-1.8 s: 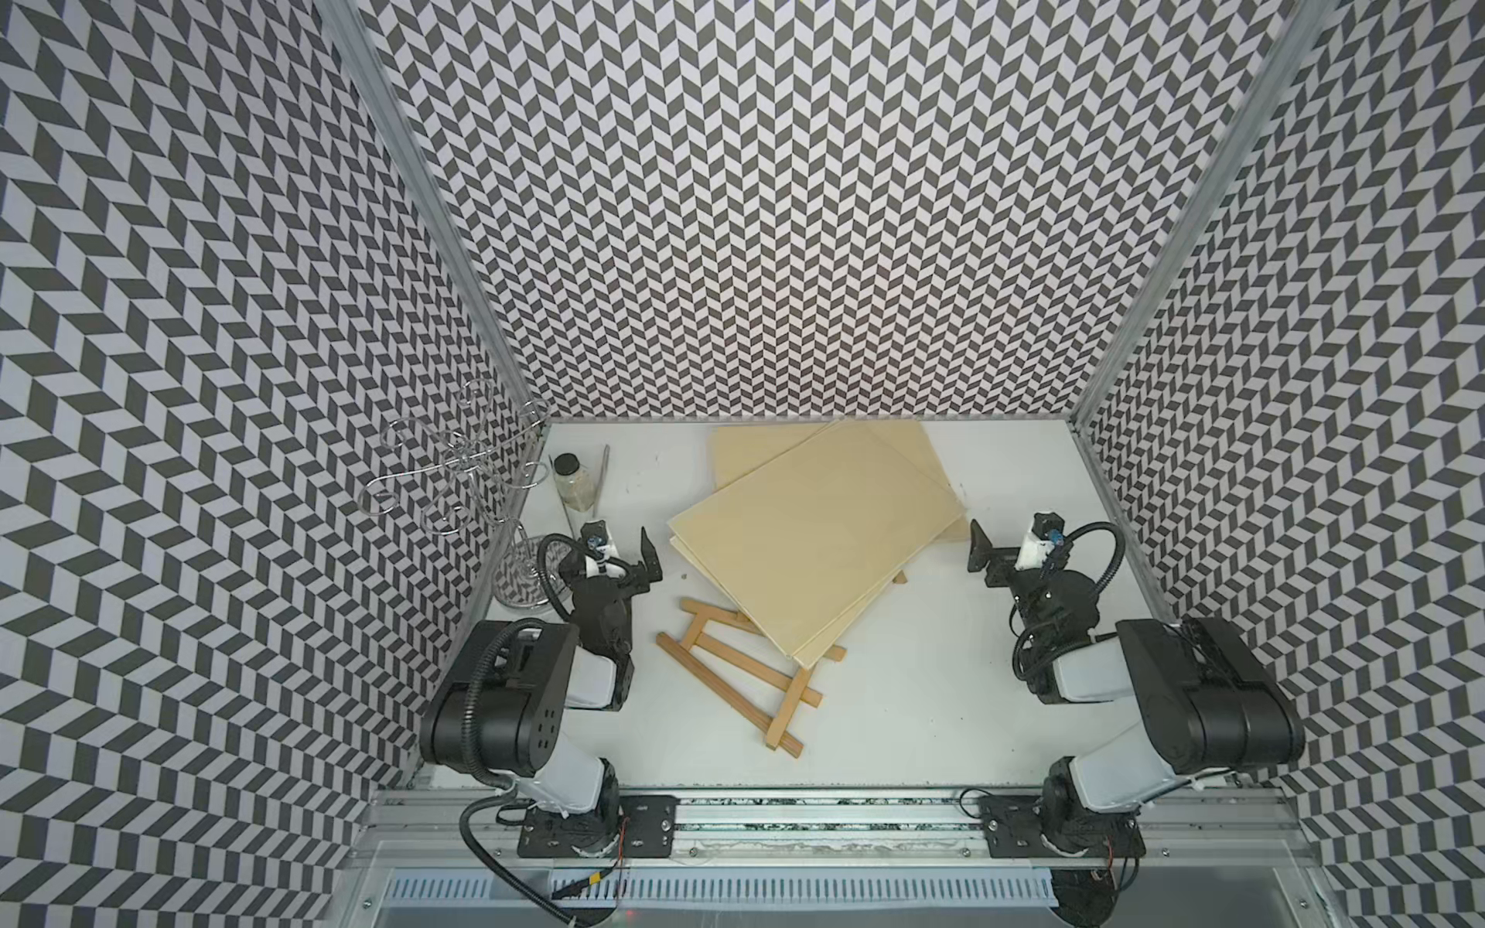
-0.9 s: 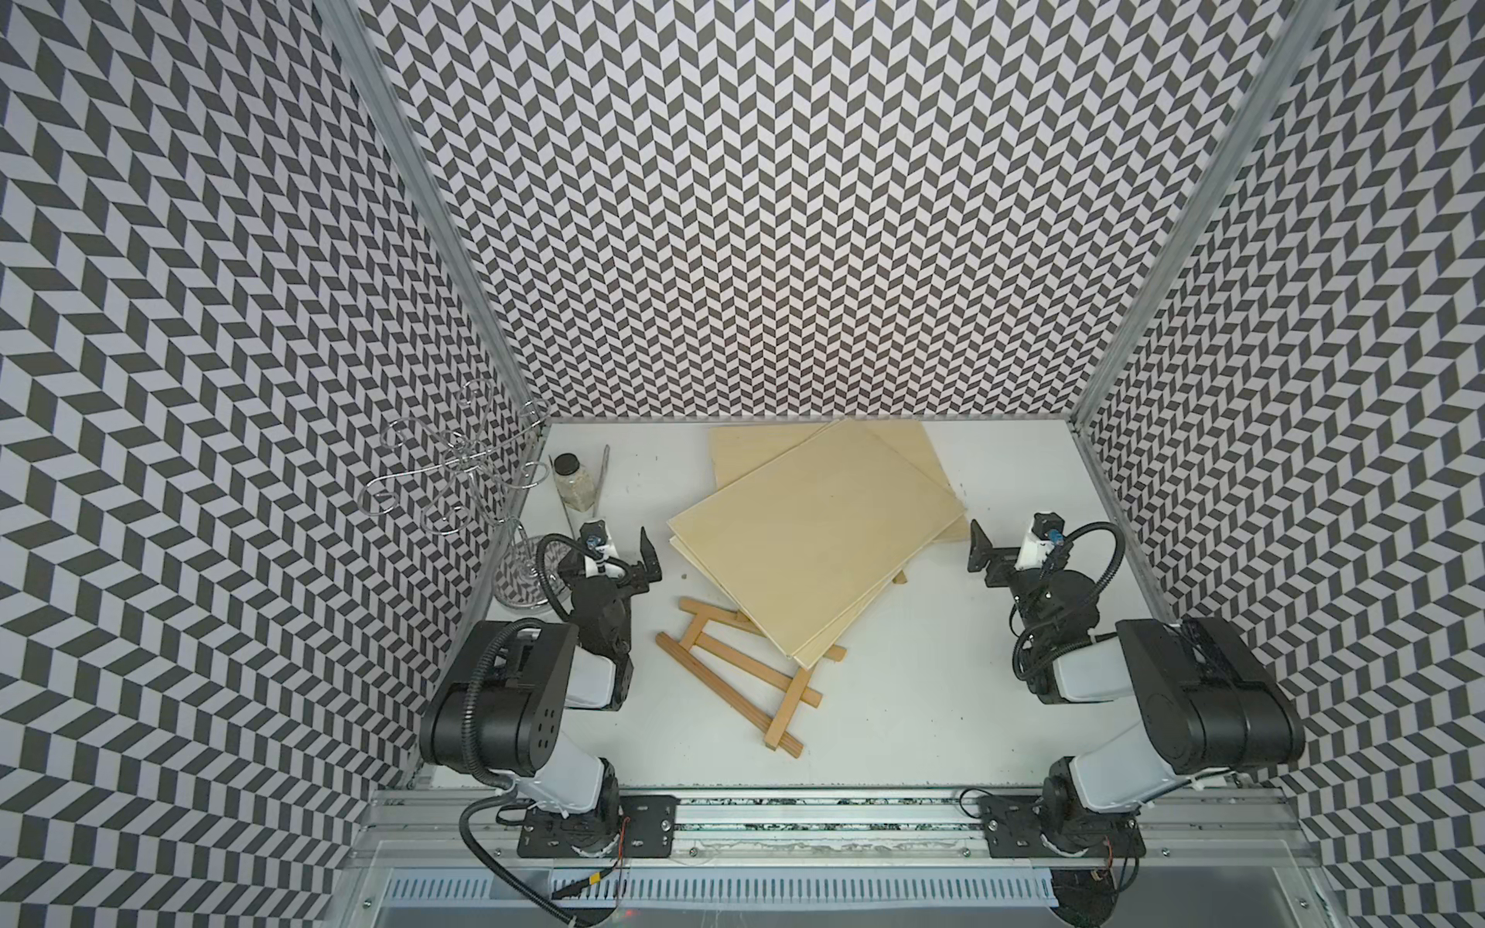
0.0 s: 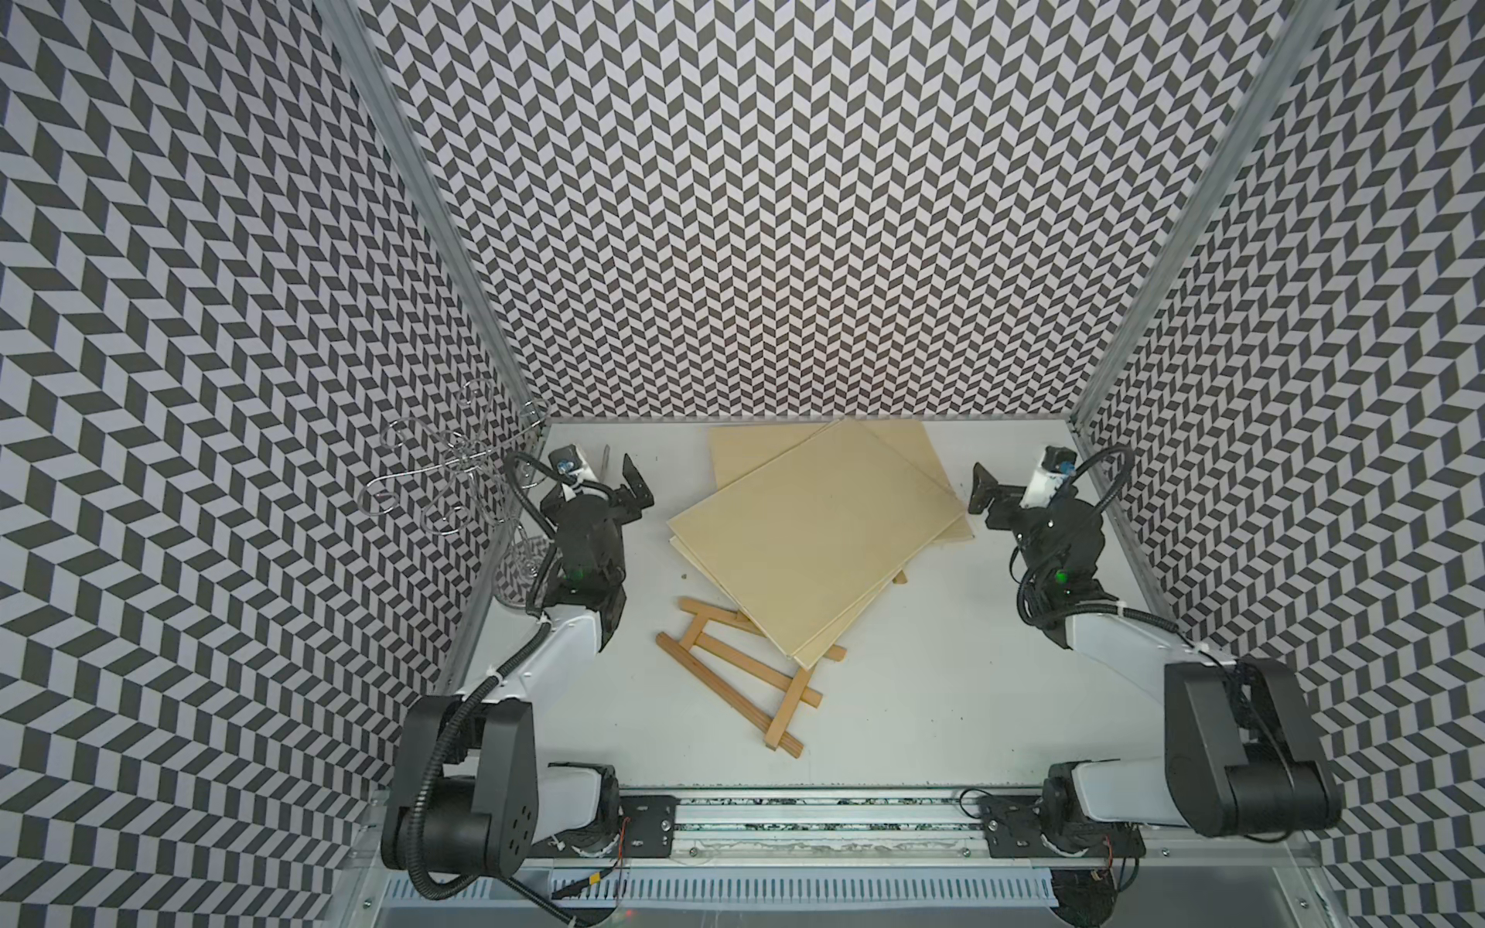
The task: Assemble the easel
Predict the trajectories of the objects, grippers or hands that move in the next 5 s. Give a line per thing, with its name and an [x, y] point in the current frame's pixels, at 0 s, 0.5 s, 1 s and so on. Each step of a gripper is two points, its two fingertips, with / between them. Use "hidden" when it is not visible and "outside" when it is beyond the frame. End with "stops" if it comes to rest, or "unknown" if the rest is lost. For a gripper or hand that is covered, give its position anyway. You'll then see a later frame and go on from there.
plywood board: [819, 524] [819, 524] [819, 524] [819, 524] [820, 524] [821, 524] [834, 520] [848, 518] [869, 522] [887, 525] [902, 526]
robot's left gripper: [570, 478]/[628, 458] [646, 496]/[697, 483] [663, 523]/[710, 507] [668, 517]/[707, 499] [677, 517]/[710, 501] [683, 514]/[714, 499] [692, 494]/[719, 485] [733, 495]/[749, 492] [770, 511]/[782, 509] [798, 538]/[801, 537] [815, 529]/[817, 529]
robot's right gripper: [976, 465]/[1034, 470] [885, 506]/[935, 509] [858, 548]/[903, 547] [854, 551]/[899, 550] [854, 549]/[898, 548] [849, 540]/[891, 540] [848, 532]/[889, 532] [851, 524]/[891, 525] [854, 521]/[892, 522] [852, 524]/[891, 525] [942, 560]/[980, 588]

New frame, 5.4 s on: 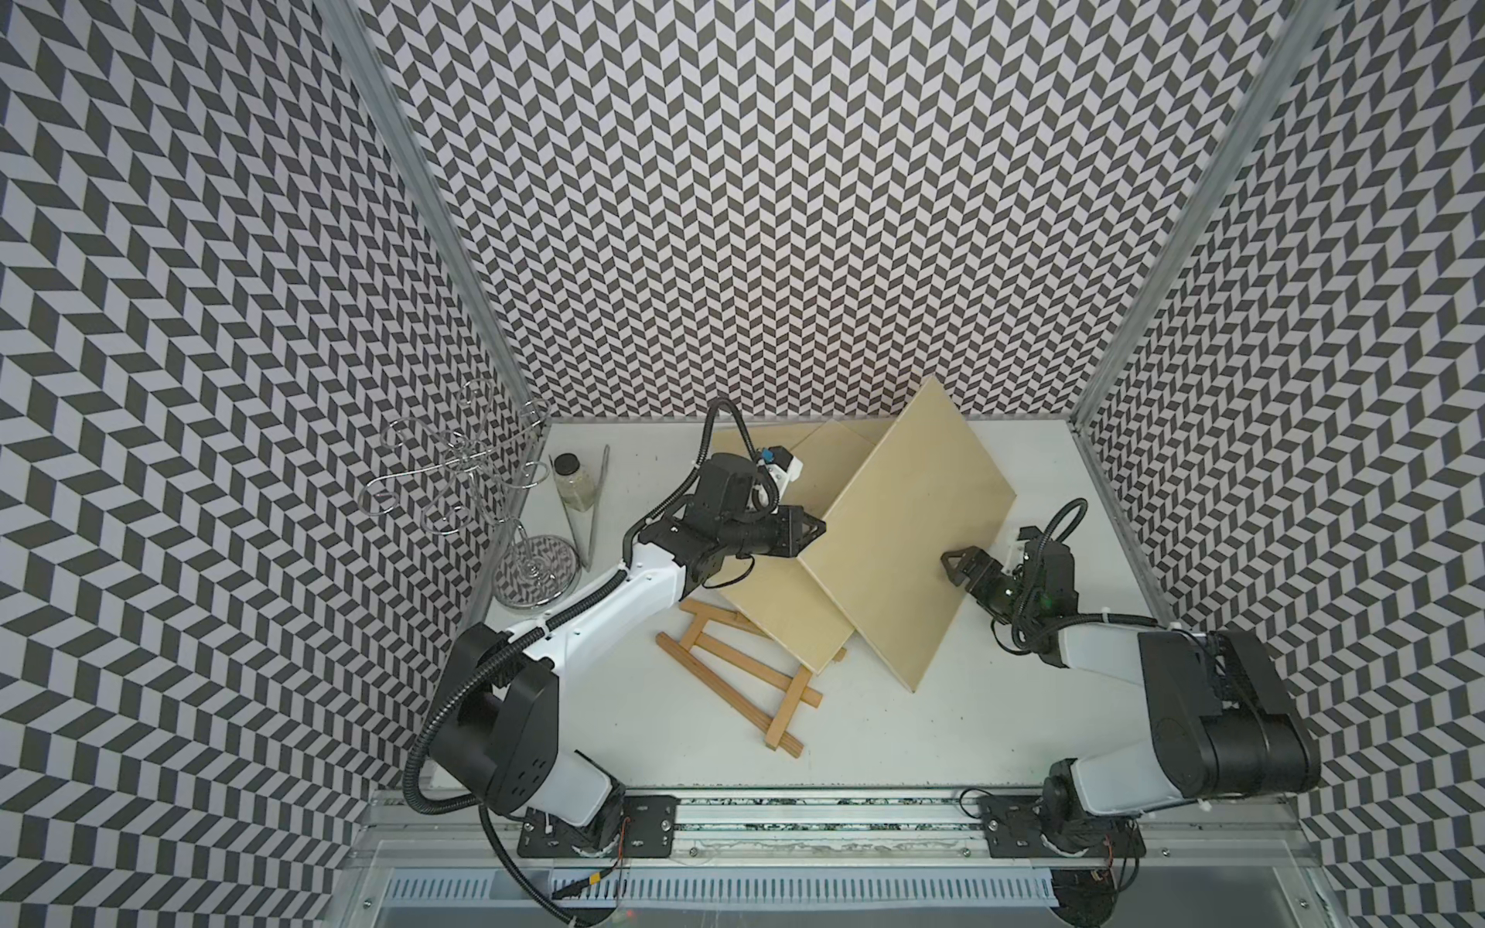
plywood board: [914, 527] [915, 524] [918, 522] [924, 520] [910, 509] [865, 487] [829, 474] [817, 469] stops
small wooden easel: [747, 670] [747, 670] [747, 670] [747, 670] [747, 670] [747, 670] [747, 670] [747, 670] [743, 667] [772, 659] [858, 576]
plywood board: [831, 534] [831, 534] [831, 533] [831, 531] [824, 528] [804, 518] [779, 506] [769, 503] stops
plywood board: [833, 483] [833, 483] [833, 483] [833, 483] [829, 481] [812, 475] [783, 466] [773, 464] stops
robot's left gripper: [823, 528]/[826, 528] [841, 530]/[857, 535] [853, 527]/[861, 529] [867, 533]/[871, 534] [846, 515]/[849, 515] [812, 495]/[815, 496] [768, 487]/[772, 487] stops
robot's right gripper: [941, 558]/[972, 585] [935, 557]/[961, 583] [918, 549]/[946, 568] [920, 551]/[954, 565] [884, 587]/[920, 573] [773, 733]/[792, 671] [733, 742]/[741, 688] [727, 731]/[734, 689] [723, 710]/[727, 694] [768, 725]/[770, 712] [829, 657]/[834, 644]

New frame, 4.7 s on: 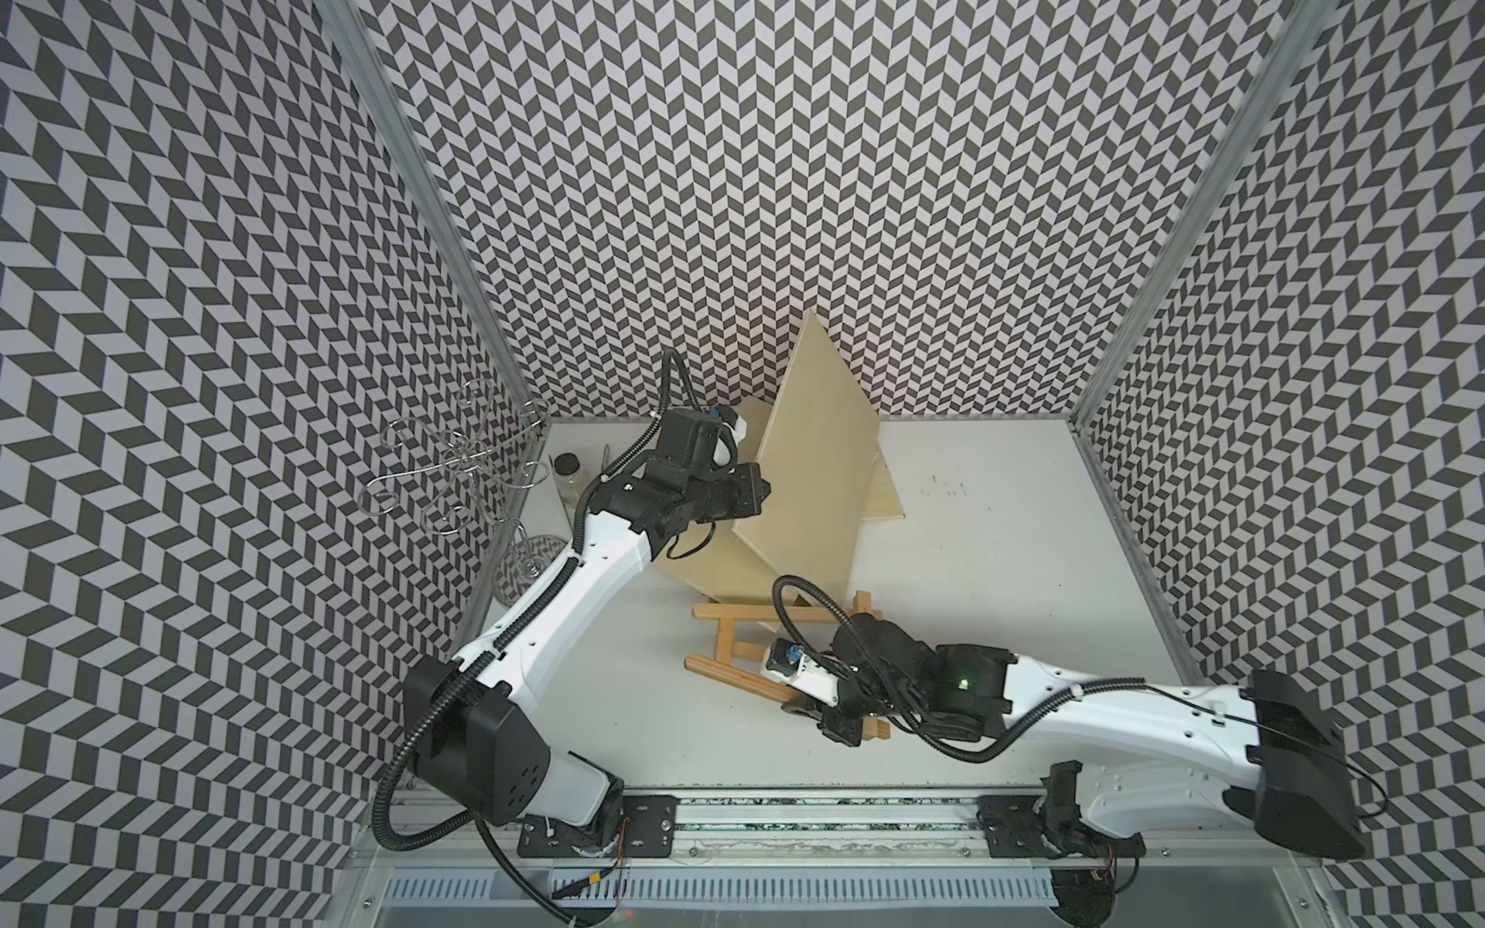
small wooden easel: [794, 654] [900, 524] [848, 398] [801, 364] [755, 373] [822, 382] [840, 413] [832, 358] [863, 395] [886, 429] [927, 402]
robot's right gripper: [784, 709]/[787, 695] [870, 558]/[877, 549] [822, 433]/[827, 423] [773, 387]/[776, 377] [742, 405]/[747, 394] [794, 412]/[801, 401] [821, 447]/[827, 437] [798, 390]/[804, 380] [822, 437]/[828, 429] [866, 462]/[873, 454] [880, 451]/[888, 443]

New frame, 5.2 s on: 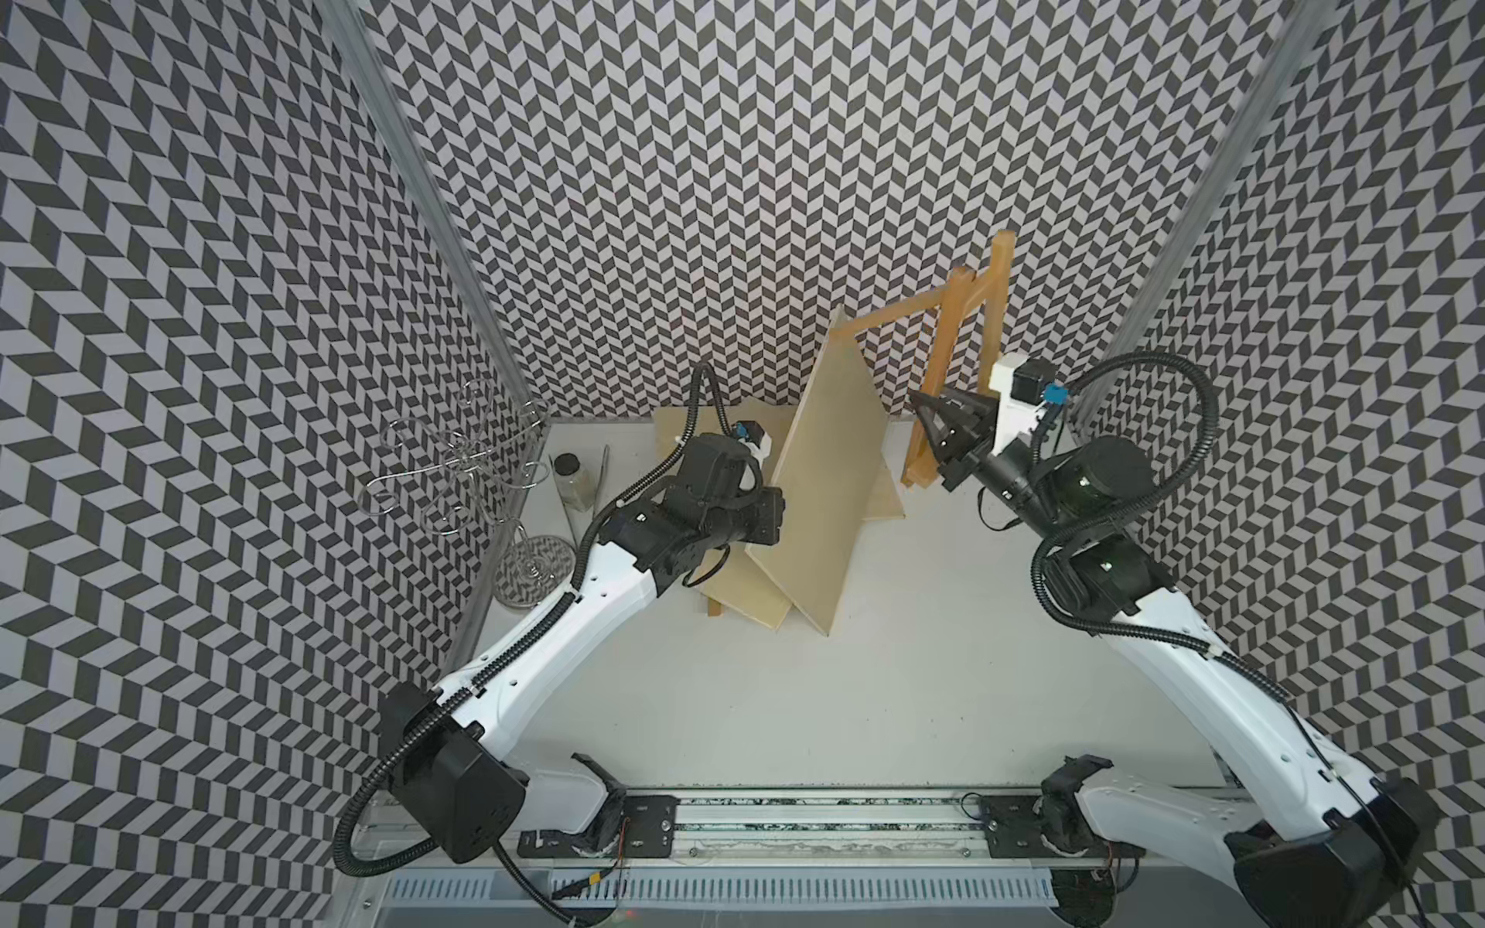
plywood board: [824, 473] [824, 473] [824, 473] [826, 473] [826, 473] [827, 472] [829, 471] [834, 474] [846, 476] [871, 454] [903, 429]
small wooden easel: [956, 367] [1062, 406] [1073, 470] [1045, 474] [1016, 475] [1003, 476] stops
robot's left gripper: [775, 501]/[779, 502] [775, 501]/[779, 502] [776, 501]/[779, 502] [775, 501]/[779, 501] [776, 501]/[779, 501] [778, 497]/[782, 497] [788, 489]/[792, 488] [791, 487]/[794, 486] [798, 486]/[802, 484] [767, 429]/[807, 410] [751, 469]/[792, 454]
robot's right gripper: [916, 392]/[927, 384] [1011, 417]/[1023, 421] [1023, 450]/[1032, 457] [997, 444]/[1004, 452] [965, 444]/[987, 467] [935, 474]/[963, 487] [767, 585]/[806, 550] [795, 546]/[842, 526] [819, 546]/[830, 540] [879, 511]/[889, 506] [927, 462]/[934, 459]

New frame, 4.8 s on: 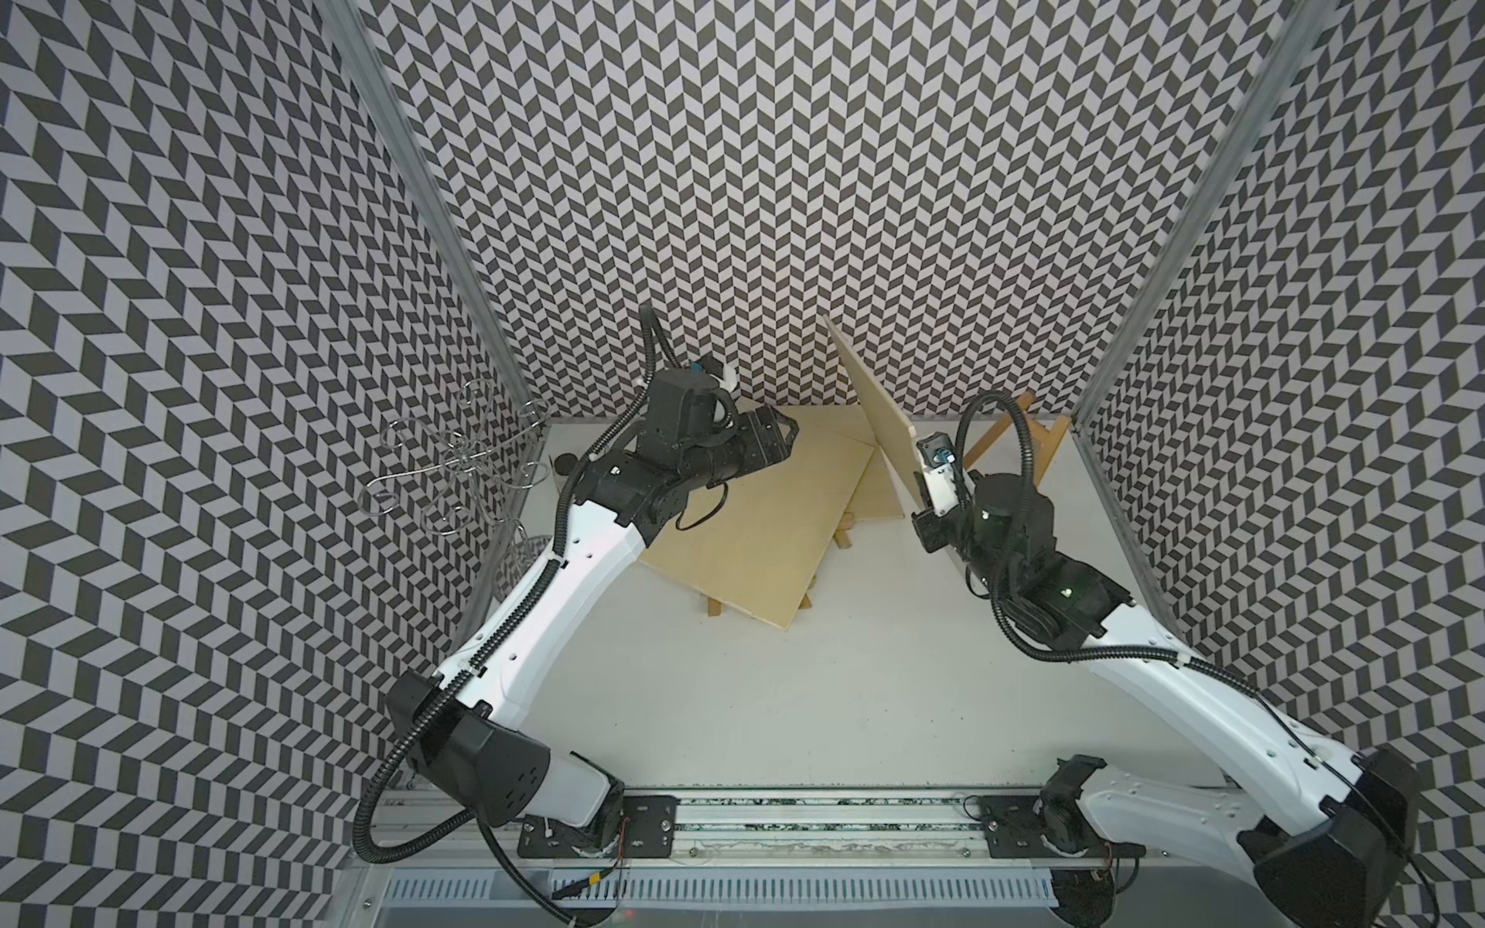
plywood board: [891, 429] [921, 428] [941, 424] [958, 425] [973, 426] [981, 426] [988, 425] [1002, 425] [1019, 422] [1051, 427] [1051, 427]
robot's left gripper: [755, 442]/[796, 426] [750, 486]/[792, 471] stops
robot's right gripper: [912, 475]/[920, 471] [944, 430]/[950, 427] [989, 421]/[995, 418] [1023, 435]/[1029, 432] [1039, 454]/[1044, 451] [1052, 475]/[1057, 472] [1052, 483]/[1057, 480] [1056, 482]/[1062, 480] [1074, 487]/[1079, 486] [1068, 520]/[1088, 520] [1089, 519]/[1119, 537]

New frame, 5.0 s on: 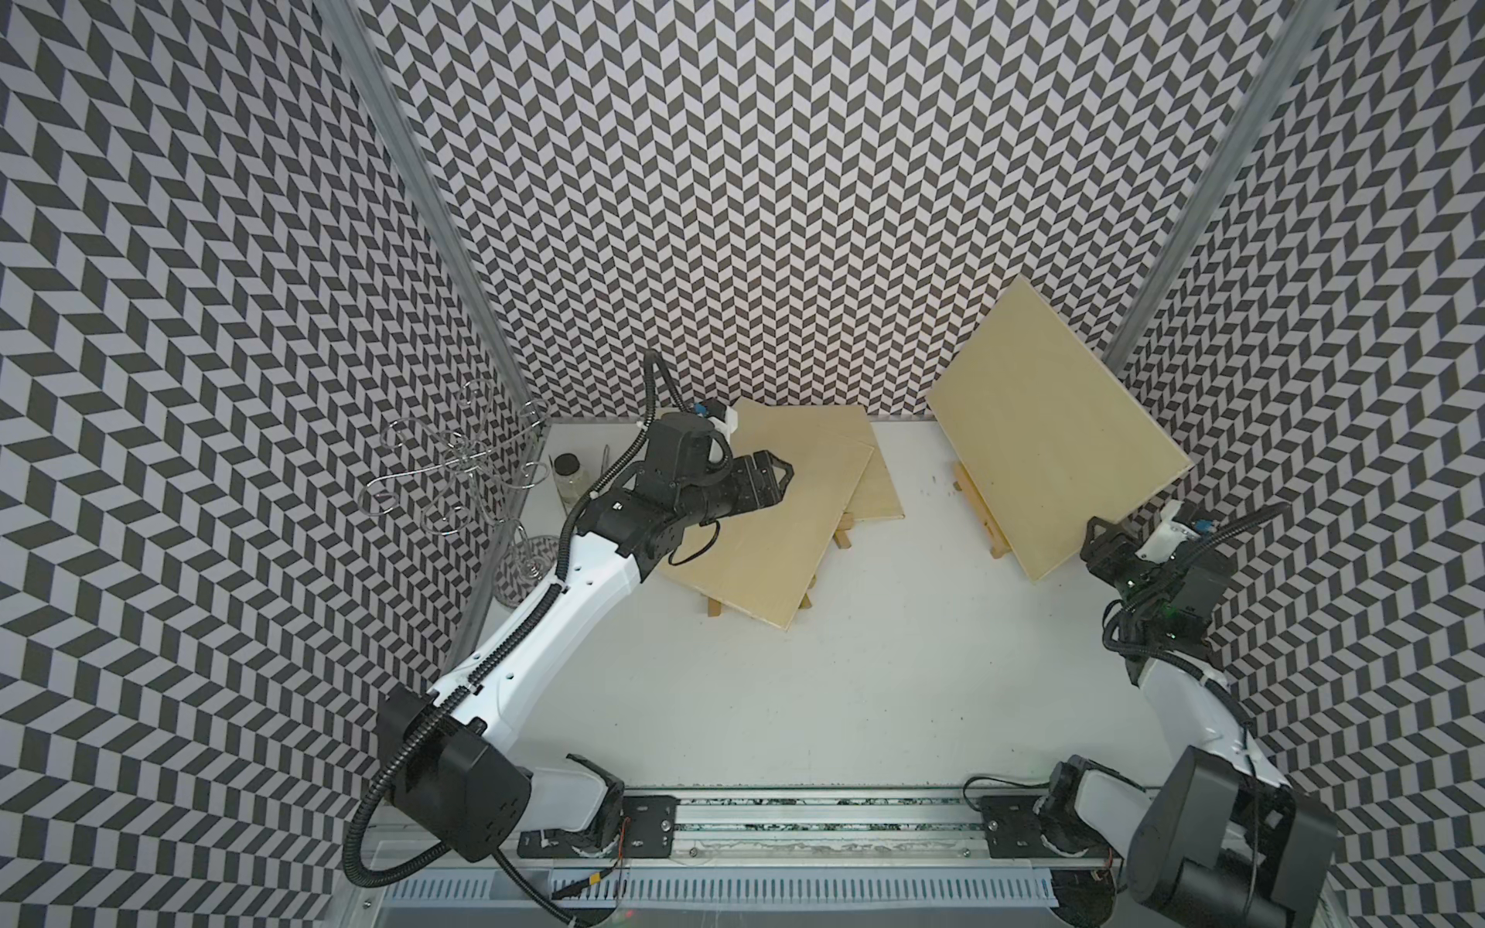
plywood board: [1051, 427] [1051, 427] [1051, 427] [1051, 427] [1051, 427] [1051, 427] [1051, 427] [1042, 429] [1015, 429] [998, 429] [993, 429]
small wooden easel: [1021, 473] [1021, 473] [1021, 473] [1021, 473] [1021, 473] [1021, 473] [1021, 473] [1014, 476] [989, 476] [974, 476] [970, 476]
robot's left gripper: [751, 481]/[792, 470] [770, 492]/[812, 482] [914, 479]/[954, 473] [938, 523]/[965, 503] [961, 537]/[984, 515] [984, 539]/[999, 521] [991, 526]/[998, 514] [982, 523]/[986, 516] [943, 522]/[949, 516] stops
robot's right gripper: [1089, 519]/[1119, 537] [1071, 514]/[1100, 542] [1068, 455]/[1105, 478] [1069, 438]/[1105, 459] [1030, 473]/[1061, 490] [1014, 493]/[1043, 507] [1011, 496]/[1040, 509] [1007, 501]/[1037, 513] [975, 535]/[1002, 542] [993, 574]/[1026, 589] [1013, 528]/[1046, 544]

